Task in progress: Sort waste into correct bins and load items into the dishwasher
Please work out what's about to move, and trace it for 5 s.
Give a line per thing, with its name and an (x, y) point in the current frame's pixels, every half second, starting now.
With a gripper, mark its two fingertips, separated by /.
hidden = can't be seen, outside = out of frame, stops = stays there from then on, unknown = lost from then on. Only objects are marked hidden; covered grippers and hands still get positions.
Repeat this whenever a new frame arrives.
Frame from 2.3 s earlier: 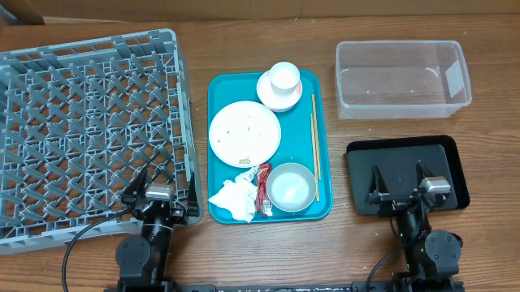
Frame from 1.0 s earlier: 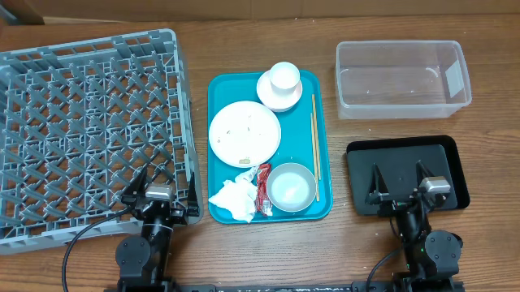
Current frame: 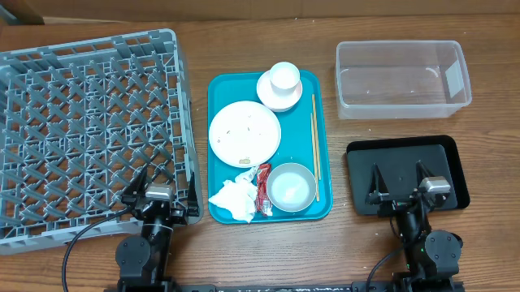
robot's left gripper: (147, 169)/(191, 173) (147, 169)/(191, 173) (147, 169)/(191, 173) (147, 169)/(191, 173) (147, 169)/(191, 173) (180, 169)/(213, 180) (190, 166)/(221, 187) (198, 144)/(234, 153) (252, 152)/(287, 166) (225, 165)/(271, 166) (227, 170)/(270, 168)

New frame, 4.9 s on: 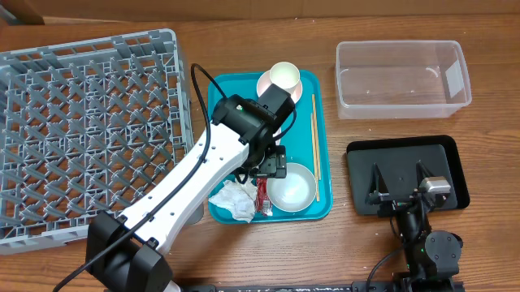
robot's left gripper: (228, 172)/(272, 171) (224, 154)/(265, 148) (230, 164)/(258, 161) (226, 141)/(253, 137) (255, 122)/(283, 125) (249, 139)/(275, 142) (233, 175)/(260, 177) (246, 177)/(255, 178) (218, 136)/(247, 134) (272, 152)/(299, 159) (287, 173)/(309, 179)

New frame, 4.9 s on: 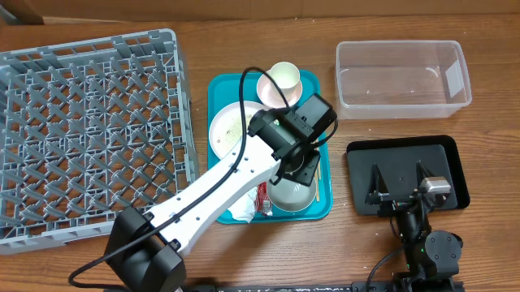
grey bowl: (291, 187) (291, 187) (291, 187) (283, 193) (286, 184) (265, 142) (182, 90) (123, 72) (112, 73) (114, 79) (117, 80)
robot's left gripper: (283, 167)/(306, 174) (303, 187)/(326, 196) (297, 205)/(314, 213) (295, 205)/(305, 209) (307, 197)/(307, 197) (297, 143)/(297, 143) (202, 74)/(202, 74) (116, 64)/(116, 64) (116, 65)/(116, 65) (120, 74)/(120, 74) (125, 80)/(125, 80)

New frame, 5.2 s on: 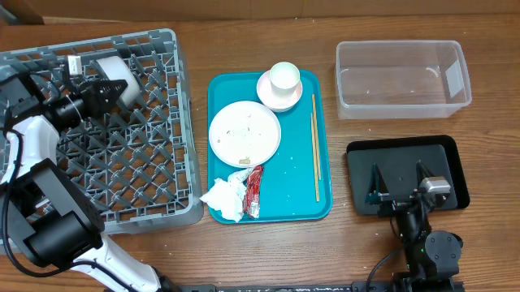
grey bowl: (119, 81) (113, 84) (106, 88) (106, 109) stops
robot's left gripper: (126, 82)/(127, 82) (125, 83)/(126, 83) (99, 91)/(103, 88) (61, 85)/(68, 80) (94, 90)/(98, 88) (91, 108)/(98, 106) (71, 115)/(81, 111) (109, 87)/(141, 76) (189, 122)/(217, 118) (216, 139)/(259, 140) (236, 156)/(262, 156)

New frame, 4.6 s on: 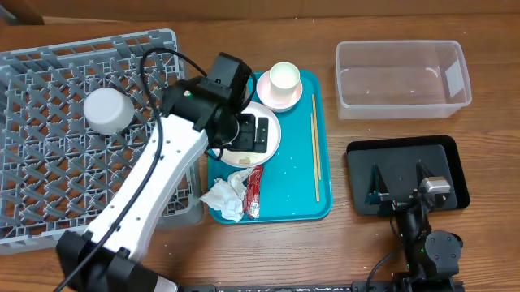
robot's left gripper: (220, 142)/(262, 142) (238, 158)/(260, 158) (253, 163)/(279, 168) (228, 153)/(262, 159) (242, 121)/(282, 126) (267, 87)/(302, 97) (282, 64)/(309, 81) (282, 76)/(304, 90) (287, 82)/(297, 88) (294, 83)/(295, 84) (299, 75)/(299, 75)

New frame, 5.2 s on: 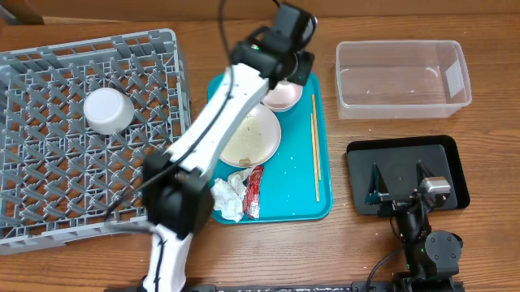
white cup: hidden (213, 85) (164, 101) (142, 123) (142, 130) (137, 132) (136, 131) (139, 136) (137, 137) (129, 141) (122, 144)
robot's left gripper: (294, 61)/(294, 61) (217, 71)/(217, 71) (157, 87)/(157, 87) (118, 115)/(118, 115) (120, 120)/(120, 120) (120, 123)/(120, 123) (120, 123)/(119, 123) (122, 128)/(122, 127) (121, 129)/(121, 129) (113, 136)/(113, 135) (103, 168)/(106, 163)

